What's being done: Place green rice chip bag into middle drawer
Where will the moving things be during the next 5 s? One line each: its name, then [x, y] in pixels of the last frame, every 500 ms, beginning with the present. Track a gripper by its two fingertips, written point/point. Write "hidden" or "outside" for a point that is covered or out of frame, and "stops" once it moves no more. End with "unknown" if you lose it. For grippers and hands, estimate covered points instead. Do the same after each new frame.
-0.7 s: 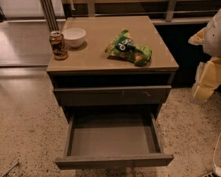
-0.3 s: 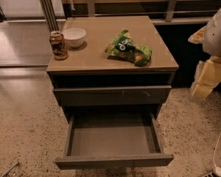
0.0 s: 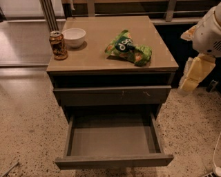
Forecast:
green rice chip bag: [128, 49] [128, 49] [128, 49] [128, 49] [128, 49] [127, 50] [127, 50] [128, 50] [128, 50] [128, 50] [133, 58]
robot gripper: [182, 93]/[182, 36] [161, 77]/[170, 29] [144, 67]/[158, 25] [129, 60]/[146, 26] [120, 61]/[134, 33] [121, 57]/[129, 39] [122, 54]/[127, 44] [123, 52]/[126, 46] [124, 51]/[127, 46] [127, 51]/[128, 45] [134, 59]/[135, 52]

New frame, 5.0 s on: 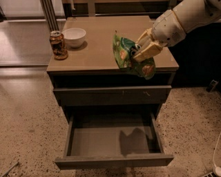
green rice chip bag: [133, 58] [133, 60] [134, 71] [134, 89] [130, 112] [129, 122] [128, 132] [127, 138] [127, 138] [125, 138] [121, 141]
robot gripper: [134, 59]/[135, 52] [134, 61]/[135, 54] [135, 73]/[136, 66] [135, 91]/[136, 85] [129, 114]/[131, 108] [128, 123]/[129, 118] [127, 132]/[128, 127] [126, 138]/[127, 134] [126, 138]/[127, 134] [127, 141]/[128, 130] [130, 151]/[128, 119]

